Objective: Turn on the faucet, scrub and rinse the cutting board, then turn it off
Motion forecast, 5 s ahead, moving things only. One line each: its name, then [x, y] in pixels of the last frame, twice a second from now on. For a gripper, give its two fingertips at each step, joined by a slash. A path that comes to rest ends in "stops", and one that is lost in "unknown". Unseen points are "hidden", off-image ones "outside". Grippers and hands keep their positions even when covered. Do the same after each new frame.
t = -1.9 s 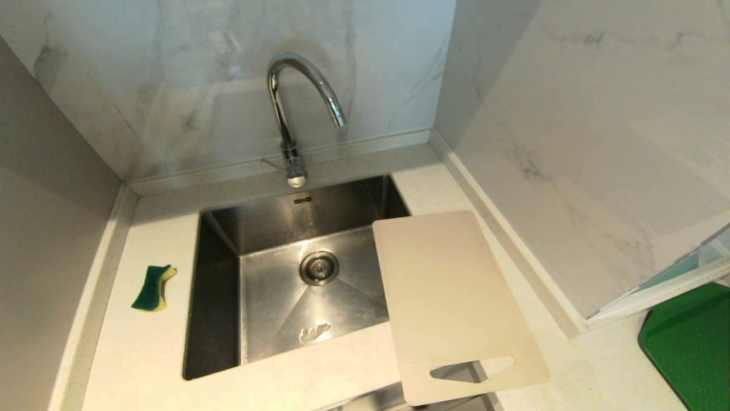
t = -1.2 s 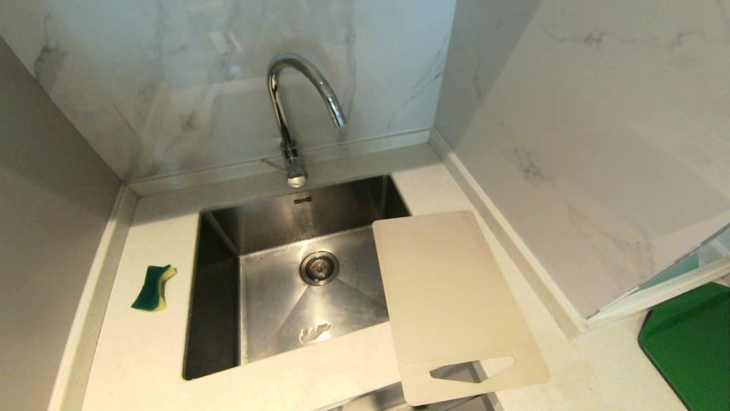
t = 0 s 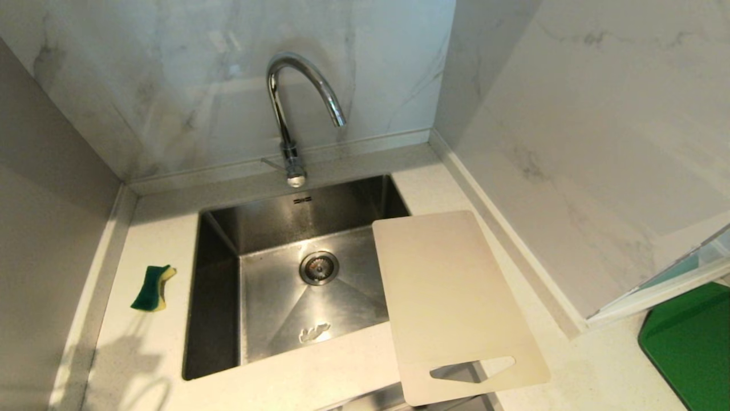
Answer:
robot's left gripper: outside outside [93, 47]/[95, 47] [205, 110]/[206, 110] [248, 138]/[249, 138] [253, 146]/[254, 146] [255, 157]/[262, 155] [242, 164]/[273, 152] [240, 173]/[277, 149] [247, 194]/[280, 161] [250, 195]/[281, 159]

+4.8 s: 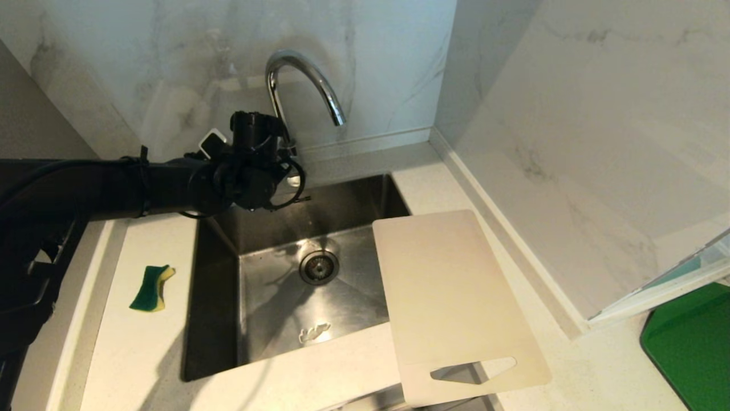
robot's left gripper: [249, 195]/[281, 160] [249, 192]/[281, 159] [248, 190]/[281, 160] [242, 196]/[274, 167] [240, 197]/[272, 168] [245, 209]/[278, 181] [256, 201]/[284, 167] [247, 192]/[272, 153] [246, 182]/[274, 146] [248, 185]/[277, 151] [243, 185]/[271, 151]

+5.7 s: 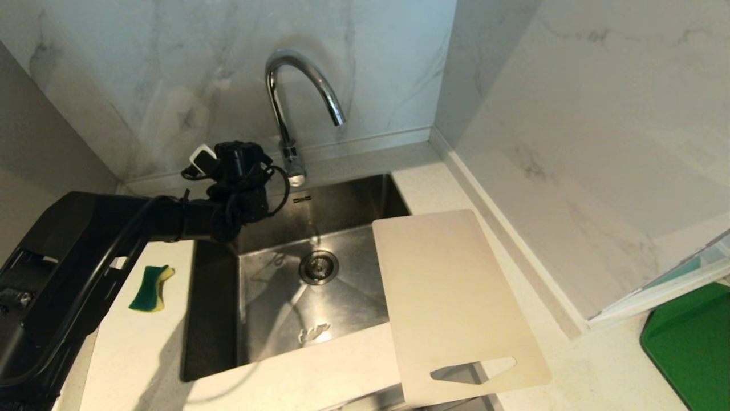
robot's left gripper: [233, 189]/[261, 156] [235, 193]/[263, 161] [239, 204]/[266, 171] [245, 212]/[270, 175] [244, 207]/[268, 170] [225, 158]/[253, 115] [153, 94]/[207, 57] outside outside stops

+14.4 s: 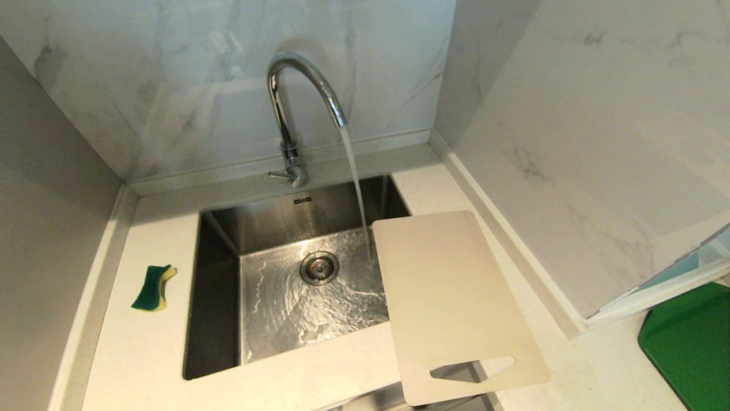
green and yellow sponge: [153, 288] [153, 288] [153, 288] [153, 288] [153, 288] [153, 288] [153, 288] [153, 287] [150, 279] [136, 255] hidden
robot's left gripper: outside outside [84, 304]/[99, 304] [112, 319]/[154, 317] [120, 313]/[169, 309] [124, 300]/[175, 295] [123, 294]/[174, 289] [138, 295]/[161, 292] [150, 288]/[151, 288] [101, 216]/[102, 216] outside

